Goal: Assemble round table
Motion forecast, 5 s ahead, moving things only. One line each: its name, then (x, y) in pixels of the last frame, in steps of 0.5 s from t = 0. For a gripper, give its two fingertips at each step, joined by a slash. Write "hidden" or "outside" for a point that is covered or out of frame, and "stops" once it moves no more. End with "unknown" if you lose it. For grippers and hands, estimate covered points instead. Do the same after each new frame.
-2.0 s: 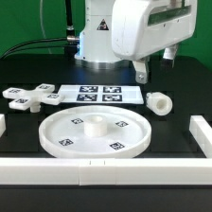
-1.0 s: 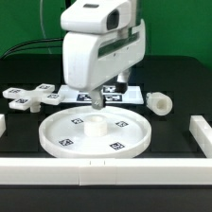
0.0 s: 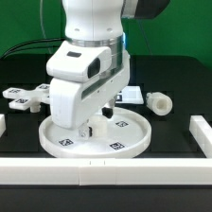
white round tabletop: (95, 132) (95, 132) (95, 132) (115, 138) (137, 139) (139, 139) stops
gripper: (87, 137)/(105, 120) (90, 135)/(101, 124) (90, 135)/(101, 124) (111, 141)/(120, 129) (132, 143)/(140, 131) (135, 144)/(143, 130) (126, 129)/(142, 114) (143, 103)/(170, 95) (157, 103)/(184, 95) (146, 98)/(177, 96) (143, 98)/(174, 97)

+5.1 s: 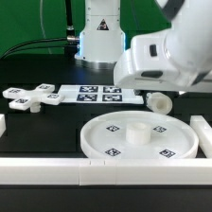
white cylindrical table leg: (159, 103) (159, 103) hidden hidden (160, 97) (161, 88) (161, 84) (160, 81) (158, 81) (152, 86) (146, 91)
gripper: (142, 95)/(173, 96) (146, 97)/(177, 99) (146, 106)/(176, 106) (152, 107)/(171, 107) (152, 101)/(171, 99) (153, 89)/(173, 85) (140, 91)/(161, 89) (142, 87)/(164, 86) (149, 81)/(173, 79) (139, 77)/(163, 76) (134, 82)/(158, 81)

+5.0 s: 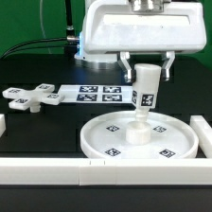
white cylindrical table leg: (146, 91) (144, 97) (142, 101) (141, 102) (140, 104) (139, 104) (139, 104) (139, 104) (138, 104) (135, 104) (136, 104)
gripper: (134, 82)/(158, 81) (133, 88)/(156, 88) (133, 94)/(156, 93) (130, 96)/(154, 95) (125, 96)/(157, 95) (117, 83)/(155, 82) (117, 86)/(154, 85) (125, 91)/(161, 87) (120, 95)/(155, 90) (124, 94)/(146, 91) (124, 94)/(148, 92)

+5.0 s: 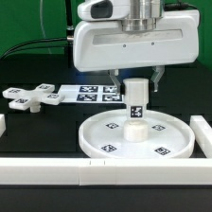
white cylindrical table leg: (136, 104) (140, 104) (141, 104) (143, 104) (146, 105) stops
gripper: (124, 94)/(148, 92) (129, 92)/(152, 93) (132, 91)/(151, 94) (137, 91)/(145, 96) (139, 89)/(154, 96) (130, 91)/(160, 95) (137, 91)/(177, 90) (135, 94)/(174, 89) (139, 96)/(170, 89) (141, 99)/(159, 91) (144, 101)/(146, 92)

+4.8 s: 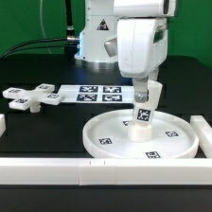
white cylindrical table leg: (146, 106) (146, 106) (146, 106) (147, 107) (145, 106) (144, 106) (142, 106) stops
gripper: (143, 100)/(151, 92) (146, 101)/(143, 92) (147, 103)/(142, 93) (147, 101)/(145, 95) (141, 101)/(148, 94) (136, 100)/(152, 95) (130, 98)/(154, 96) (131, 97)/(155, 98) (133, 96)/(153, 99) (139, 95)/(149, 100) (145, 94)/(146, 102)

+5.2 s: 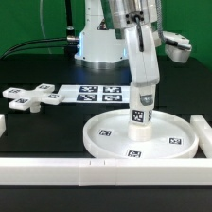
gripper: (144, 95)/(147, 102) (139, 94)/(154, 103) (131, 94)/(164, 99) (124, 97)/(162, 97) (129, 99)/(167, 94) (131, 101)/(161, 93) (138, 104)/(154, 93) (142, 107)/(140, 95) (146, 107)/(134, 95) (149, 107)/(138, 95) (146, 105)/(140, 97)

